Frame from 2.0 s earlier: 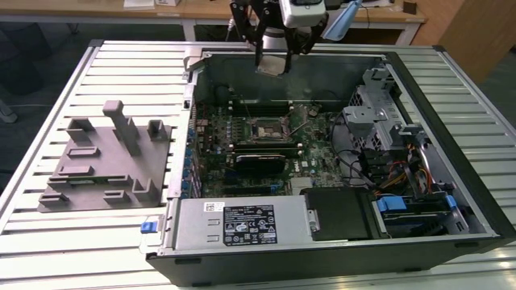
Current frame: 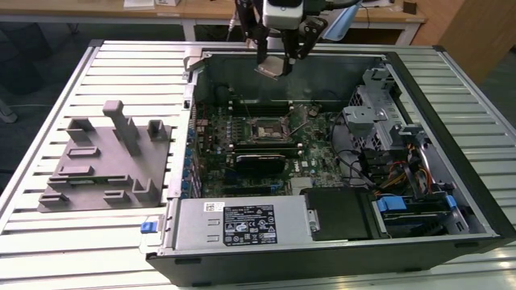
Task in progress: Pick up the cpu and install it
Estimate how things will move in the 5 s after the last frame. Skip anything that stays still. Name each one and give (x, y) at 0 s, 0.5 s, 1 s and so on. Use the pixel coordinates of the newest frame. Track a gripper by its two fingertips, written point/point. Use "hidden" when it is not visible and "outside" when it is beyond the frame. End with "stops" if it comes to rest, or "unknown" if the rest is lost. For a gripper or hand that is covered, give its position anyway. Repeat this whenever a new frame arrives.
square silver CPU: (272, 68) (272, 69) (272, 70) (272, 71) (272, 71) (272, 73) (272, 74) (272, 75) stops
gripper: (284, 79)/(263, 69) (284, 80)/(264, 69) (283, 81)/(265, 69) (283, 83)/(266, 70) (282, 84)/(267, 71) (282, 86)/(268, 72) (281, 87)/(269, 73) (280, 89)/(270, 74) stops

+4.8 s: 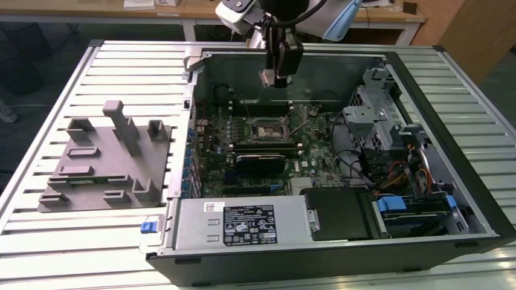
square silver CPU: (273, 78) (273, 79) (273, 81) (272, 82) (272, 84) (272, 85) (272, 86) stops
gripper: (278, 92)/(272, 76) (277, 93)/(271, 77) (276, 94)/(271, 79) (275, 97)/(271, 82) (275, 99)/(271, 84) (275, 100)/(271, 84) (275, 100)/(271, 85) stops

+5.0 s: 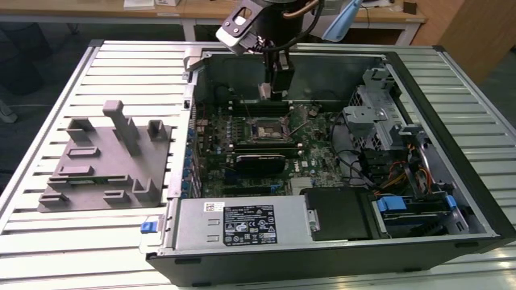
square silver CPU: (271, 90) (271, 93) (271, 95) (271, 97) (271, 99) (271, 101) (271, 102) (271, 103) (271, 106) stops
gripper: (274, 104)/(270, 89) (274, 107)/(270, 92) (274, 109)/(271, 93) (274, 111)/(271, 96) (274, 113)/(271, 98) (273, 114)/(271, 99) (273, 115)/(271, 99) (273, 117)/(270, 101) (273, 119)/(270, 104) stops

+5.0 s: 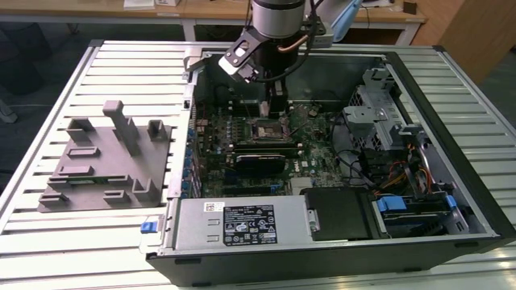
square silver CPU: (270, 108) (270, 109) (270, 110) (270, 111) (270, 112) (270, 114) (270, 117) (270, 119) (270, 121) stops
gripper: (272, 121)/(270, 107) (272, 122)/(270, 107) (272, 123)/(270, 108) (272, 124)/(270, 109) (272, 126)/(270, 111) (272, 128)/(270, 113) (272, 130)/(270, 115) (271, 131)/(270, 117) (271, 133)/(269, 118) stops

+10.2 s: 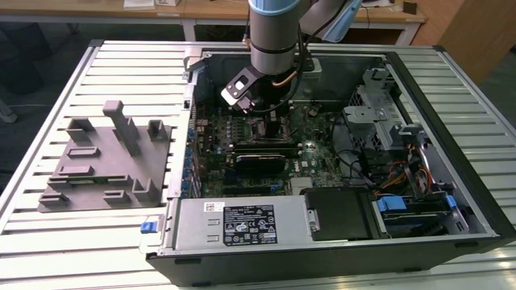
gripper: (269, 141)/(267, 124) (269, 139)/(267, 122) (269, 135)/(268, 123) (269, 131)/(268, 126) (269, 128)/(268, 127) stops

